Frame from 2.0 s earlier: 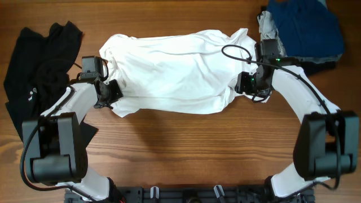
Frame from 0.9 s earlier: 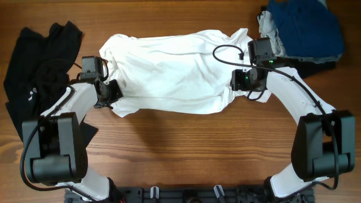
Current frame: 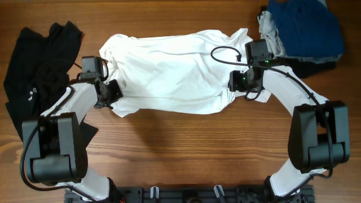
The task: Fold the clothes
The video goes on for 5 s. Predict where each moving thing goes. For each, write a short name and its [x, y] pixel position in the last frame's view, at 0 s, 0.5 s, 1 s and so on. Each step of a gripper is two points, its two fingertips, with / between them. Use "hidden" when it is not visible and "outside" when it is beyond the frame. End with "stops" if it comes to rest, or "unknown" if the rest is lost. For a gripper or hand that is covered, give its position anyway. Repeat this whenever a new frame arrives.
white T-shirt with black lettering: [178, 73] [178, 73] [178, 72] [183, 66] [188, 60] [191, 55] [186, 56] [181, 56] [176, 36] [172, 16] [172, 18]
robot's left gripper: [114, 96]/[115, 96] [114, 96]/[115, 96] [114, 96]/[115, 96] [114, 96]/[114, 96] [107, 86]/[107, 86] [57, 30]/[57, 30] [12, 31]/[12, 31] outside outside [76, 6]/[76, 6] outside
robot's right gripper: [231, 82]/[245, 83] [234, 85]/[242, 86] [241, 82]/[241, 82] [263, 74]/[263, 74] [267, 67]/[267, 67] [305, 30]/[305, 30] [334, 43]/[334, 43] outside outside outside outside

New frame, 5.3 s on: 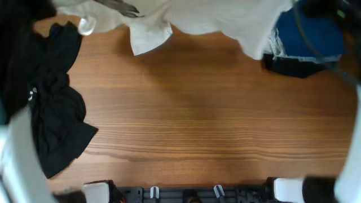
white T-shirt with black lettering: [172, 20] [169, 58] [161, 56] [180, 8] [180, 27] [177, 44] [174, 63] [172, 85] [172, 103] [172, 101] [175, 104]
robot's left gripper: outside outside outside outside outside [75, 11]/[75, 11] [77, 57]/[77, 57] [85, 110]/[85, 110] [92, 136]/[92, 135] [105, 126]/[105, 126] [114, 124]/[114, 124]
robot's right gripper: outside [329, 2]/[329, 2] outside outside outside outside [281, 41]/[281, 41] [277, 97]/[277, 97] [266, 136]/[266, 136] [265, 133]/[265, 133] [261, 140]/[261, 140]

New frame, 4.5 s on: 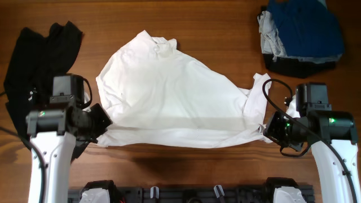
robot's left gripper: [105, 126]/[105, 126] [114, 124]/[114, 124] [111, 103]/[111, 103] [113, 95]/[113, 95] [104, 100]/[122, 88] [99, 69]/[124, 59] [113, 58]/[138, 51] [122, 42]/[146, 37] [123, 32]/[146, 32] [127, 39]/[144, 41] [131, 41]/[139, 42]
robot's right gripper: [265, 133]/[265, 133] [261, 140]/[261, 140] [261, 124]/[261, 125] [262, 118]/[263, 118] [258, 112]/[273, 123] [259, 72]/[287, 82] [257, 72]/[287, 77] [259, 74]/[289, 79] stops

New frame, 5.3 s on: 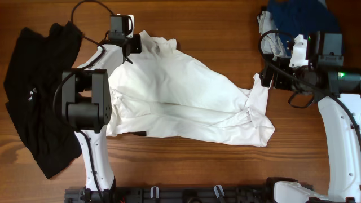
white T-shirt with black lettering: [175, 98] [171, 96] [167, 94] [164, 93] [164, 92] [165, 91] [169, 86] [169, 81] stops
robot's left gripper: [130, 41]/[131, 41] [110, 45]/[111, 45] [99, 52]/[101, 52] [74, 67]/[97, 60] [87, 49]/[113, 43] [103, 50]/[128, 46] [103, 50]/[128, 46] [103, 50]/[128, 46] [108, 28]/[131, 25] [117, 36]/[136, 36] [131, 38]/[131, 38]
robot's right gripper: [261, 75]/[292, 79] [261, 74]/[292, 79] [260, 73]/[291, 77] [255, 56]/[283, 61] [237, 67]/[255, 70] [251, 65]/[251, 65] [261, 42]/[261, 42] [262, 27]/[263, 27] [260, 30]/[260, 30] stops

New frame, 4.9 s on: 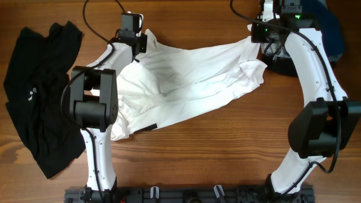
white T-shirt with black lettering: [170, 81] [170, 78] [172, 90] [177, 98] [178, 98] [175, 98] [175, 98] [182, 100] [174, 102] [165, 103] [165, 103]
robot's left gripper: [132, 38]/[134, 38] [112, 30]/[112, 30] [111, 66]/[111, 66] [114, 95]/[115, 95] [105, 104]/[130, 97] [96, 72]/[123, 63] [96, 71]/[123, 62] [96, 68]/[124, 59] [94, 68]/[121, 58] [74, 73]/[100, 59] [79, 80]/[105, 66]
robot's right gripper: [260, 30]/[260, 30] [260, 28]/[260, 28] [259, 38]/[260, 38] [259, 59]/[263, 59] [248, 62]/[274, 63] [244, 64]/[268, 63] [245, 69]/[263, 70] [266, 81]/[267, 81] [236, 79]/[237, 79] [186, 89]/[196, 86] [169, 88]/[185, 83]

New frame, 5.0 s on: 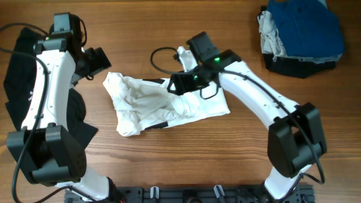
white T-shirt with black lettering: [165, 103] [166, 103] [168, 103] [171, 103] [165, 101] [166, 101] [180, 101] [191, 101] [193, 100] stops
robot's left gripper: [79, 80]/[105, 66] [107, 107]/[129, 98] [119, 108]/[133, 102] [131, 109]/[131, 109] [115, 93]/[115, 93] [134, 81]/[134, 81] [183, 87]/[184, 87] [196, 90]/[210, 89] [169, 70]/[194, 65] [77, 70]/[98, 50] [70, 75]/[92, 54]
robot's right gripper: [169, 88]/[185, 83] [199, 69]/[222, 66] [199, 70]/[222, 66] [208, 70]/[220, 68] [207, 87]/[207, 87] [201, 96]/[201, 96] [204, 89]/[204, 89] [251, 38]/[251, 38] [251, 48]/[251, 48] [199, 92]/[216, 91] [185, 103]/[201, 99]

